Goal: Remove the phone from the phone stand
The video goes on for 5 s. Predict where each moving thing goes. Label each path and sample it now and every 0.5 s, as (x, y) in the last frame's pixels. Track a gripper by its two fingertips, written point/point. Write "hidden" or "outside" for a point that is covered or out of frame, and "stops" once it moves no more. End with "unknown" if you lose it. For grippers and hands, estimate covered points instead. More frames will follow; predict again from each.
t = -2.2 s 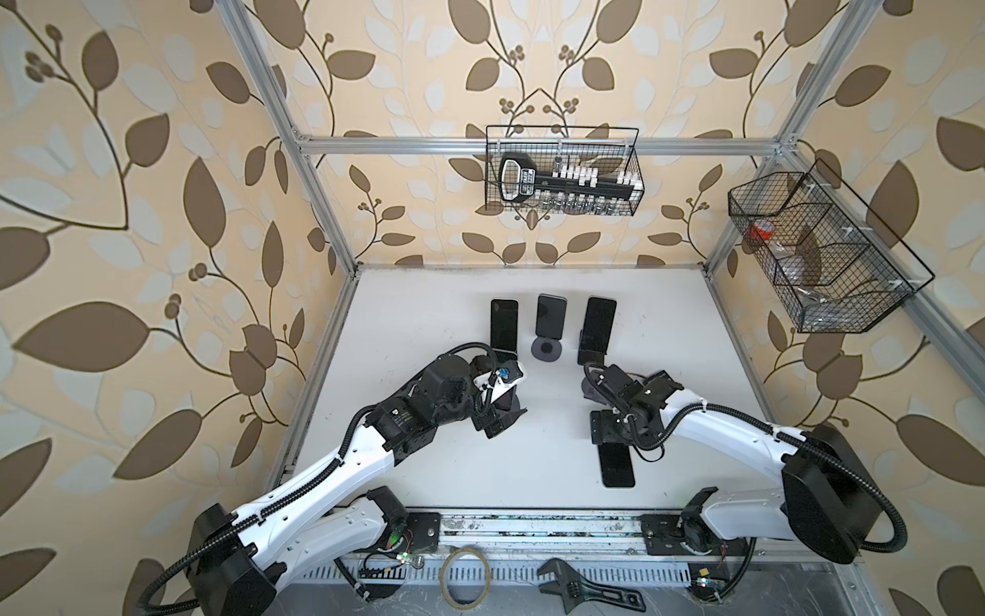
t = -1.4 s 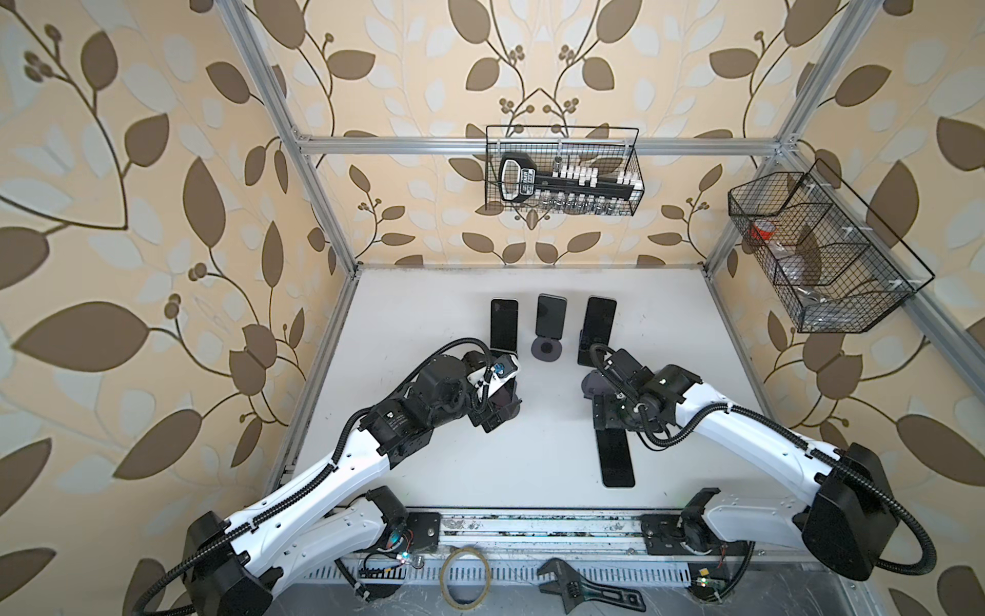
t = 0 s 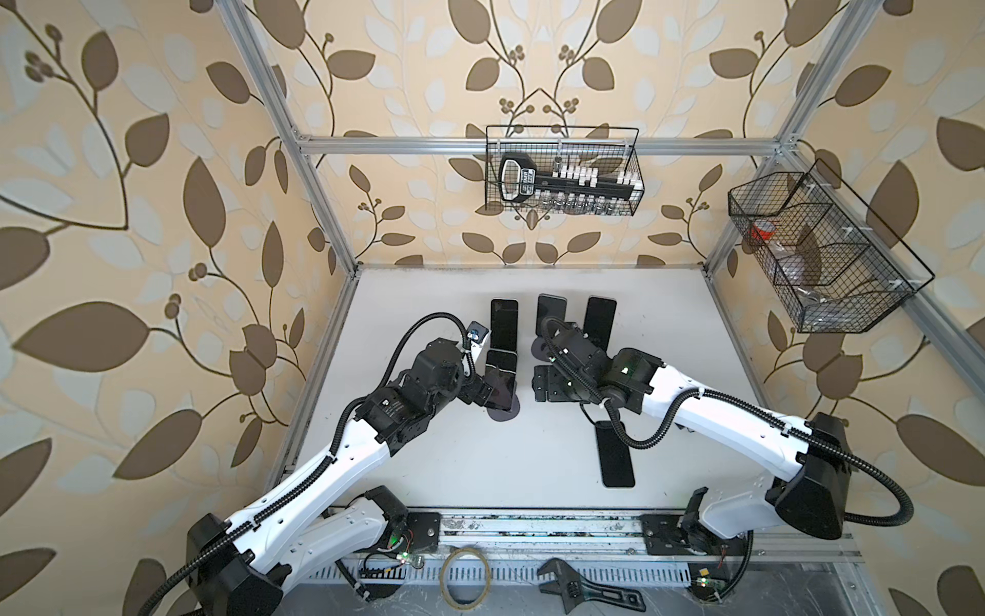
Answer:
robot's left gripper: (459, 346)/(496, 370) (439, 372)/(479, 391) (425, 385)/(467, 399) (424, 388)/(466, 401) (413, 385)/(457, 395) stops
robot's right gripper: (534, 385)/(572, 385) (505, 383)/(545, 381) (481, 378)/(522, 377) (481, 373)/(522, 375) (482, 370)/(522, 374) (480, 368)/(520, 373) stops

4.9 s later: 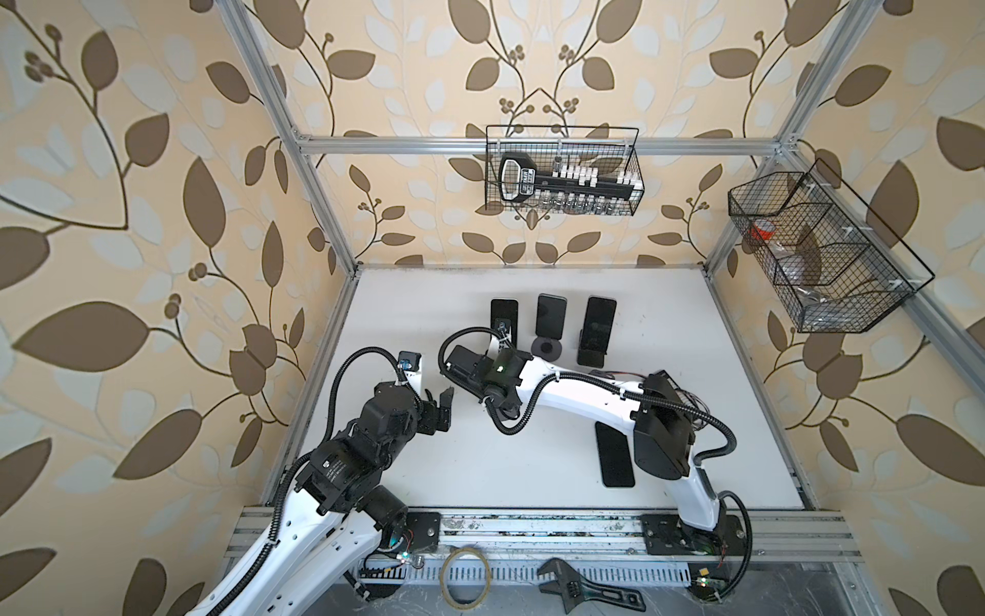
dark smartphone: hidden hidden (497, 376) (494, 371) (491, 370) (491, 376) (501, 381) (520, 384) (537, 391) (549, 400) (559, 411)
robot's left gripper: (408, 383)/(452, 391) (407, 383)/(451, 391) (406, 383)/(451, 390) (407, 383)/(451, 391) (407, 383)/(451, 391) (408, 380)/(452, 390) (424, 384)/(465, 397) (447, 387)/(484, 404) (467, 383)/(500, 400) (482, 390)/(512, 411) (501, 403)/(520, 437)
robot's right gripper: (486, 363)/(516, 367) (487, 364)/(516, 367) (485, 360)/(514, 363) (482, 358)/(512, 361) (482, 358)/(513, 361) (480, 362)/(511, 364) (489, 366)/(520, 368) (509, 369)/(540, 371) (528, 375)/(559, 376) (539, 389)/(569, 389) (546, 397)/(576, 398)

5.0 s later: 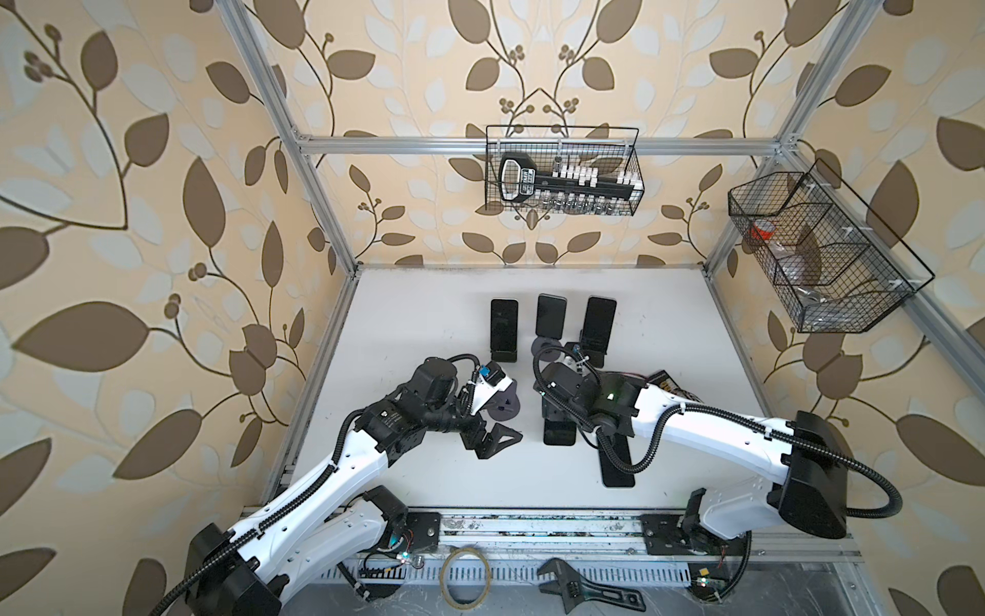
dark smartphone: (559, 411) (565, 421) (571, 431) (575, 439) (579, 446) (582, 451) stops
robot's right gripper: (546, 397)/(576, 398) (549, 405)/(579, 405) (555, 416)/(585, 415) (560, 423)/(591, 422) (564, 431)/(594, 430) (568, 434)/(598, 434) stops

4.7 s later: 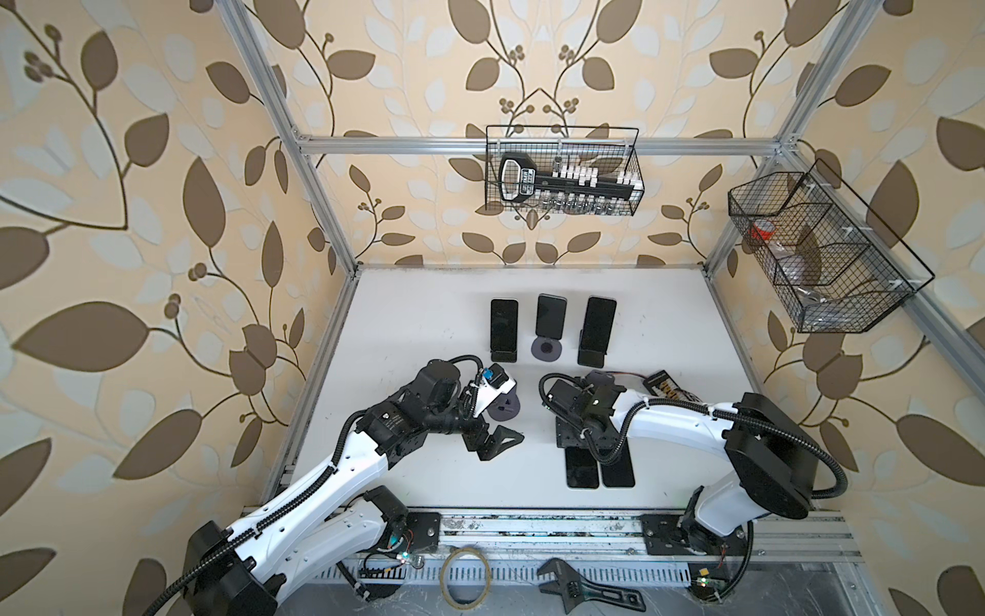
robot's left gripper: (503, 403)/(522, 438) (503, 404)/(522, 438) (503, 404)/(522, 438) (499, 389)/(522, 423) (502, 368)/(528, 400) (512, 352)/(538, 384) (520, 340)/(545, 373) (513, 342)/(540, 374) stops
robot's right gripper: (563, 438)/(594, 438) (564, 438)/(594, 439) (565, 437)/(596, 437) (559, 406)/(590, 407) (585, 374)/(617, 380) (591, 352)/(621, 358) (592, 331)/(623, 339) (586, 334)/(617, 341) (586, 327)/(619, 336) stops

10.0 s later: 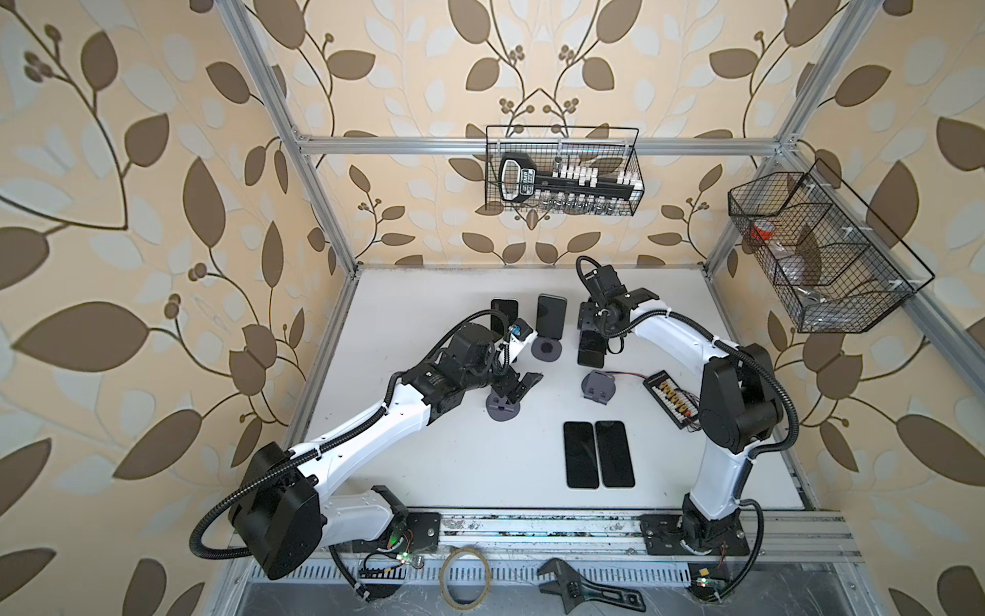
black smartphone: (597, 325) (597, 323) (597, 322) (598, 318) (601, 314) (608, 321) (617, 334) (621, 342) (620, 349) (612, 360) (598, 375)
robot's left gripper: (514, 346)/(541, 377) (514, 346)/(541, 377) (514, 346)/(541, 377) (514, 346)/(541, 377) (513, 345)/(541, 376) (515, 347)/(542, 378) (517, 351)/(544, 380) (518, 351)/(546, 379) (528, 362)/(555, 389) (522, 369)/(550, 396) (510, 386)/(537, 410)
robot's right gripper: (584, 320)/(610, 325) (583, 320)/(609, 324) (584, 319)/(610, 323) (586, 314)/(613, 319) (588, 311)/(616, 317) (596, 311)/(624, 318) (604, 330)/(632, 337) (607, 335)/(636, 343) (606, 343)/(636, 350) (598, 354)/(627, 362) (586, 371)/(615, 377)

